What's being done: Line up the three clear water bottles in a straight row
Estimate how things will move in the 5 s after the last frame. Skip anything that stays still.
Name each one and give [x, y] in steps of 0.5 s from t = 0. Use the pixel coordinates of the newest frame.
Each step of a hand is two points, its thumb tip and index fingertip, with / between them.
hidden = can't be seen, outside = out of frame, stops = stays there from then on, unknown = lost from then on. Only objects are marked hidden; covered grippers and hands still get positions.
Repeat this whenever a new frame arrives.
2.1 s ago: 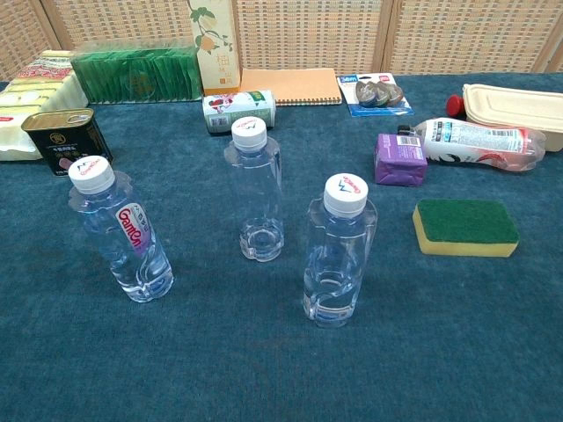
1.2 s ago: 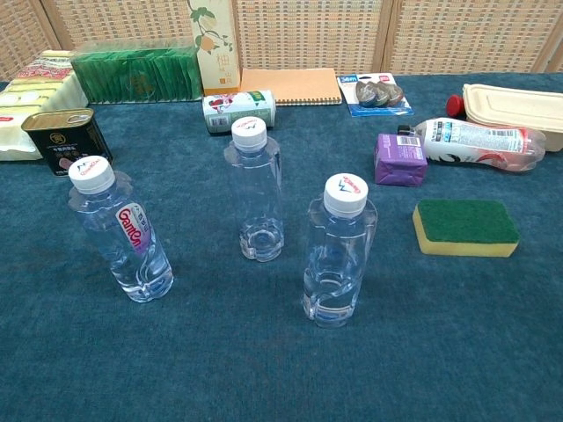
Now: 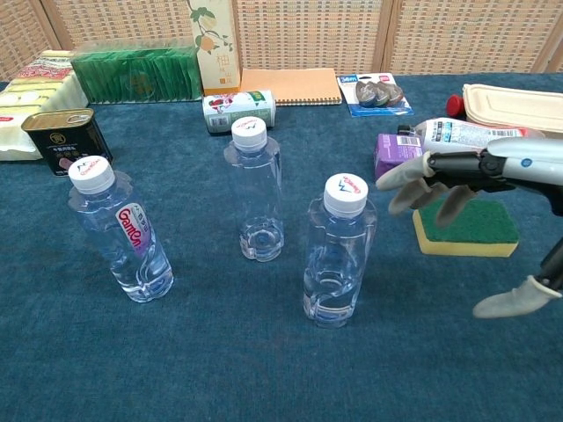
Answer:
clear water bottle with white cap: [337, 255] [337, 255] [338, 259] [340, 267] [382, 211] [390, 175] [363, 180] [352, 192] stops
right robot hand: [474, 312]/[376, 185] [411, 307]/[332, 188] [374, 295]/[317, 203] [350, 285]/[318, 227] [386, 227]/[360, 177] [393, 189]/[370, 138] [364, 189]/[347, 138] [352, 197]/[336, 154] [351, 193]/[332, 150] [367, 179]/[335, 128] [392, 169]/[348, 99]

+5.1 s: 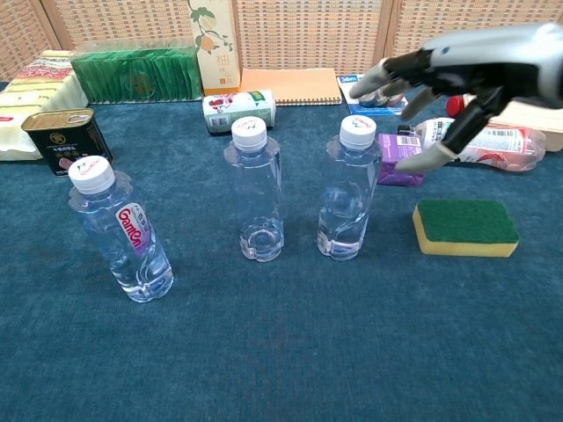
clear water bottle with Ganten label: [121, 233] [121, 233] [121, 233] [123, 231] [131, 222] [137, 196] [152, 176] [179, 180] [189, 190] [186, 196] [181, 199]
left robot hand: outside outside outside [41, 253]/[87, 145] [127, 246]/[150, 154] [135, 218]/[152, 138] [152, 201]/[165, 127] [180, 203]/[193, 135] [190, 218]/[203, 148] [181, 233]/[192, 152] [136, 231]/[150, 132]

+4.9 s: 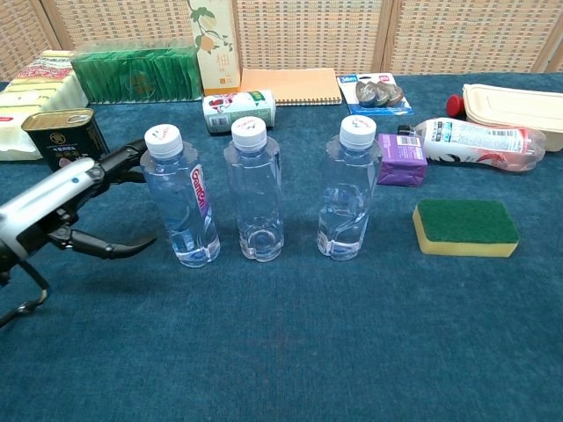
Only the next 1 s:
left robot hand: [157, 237]/[170, 141] [3, 191]/[18, 76] outside

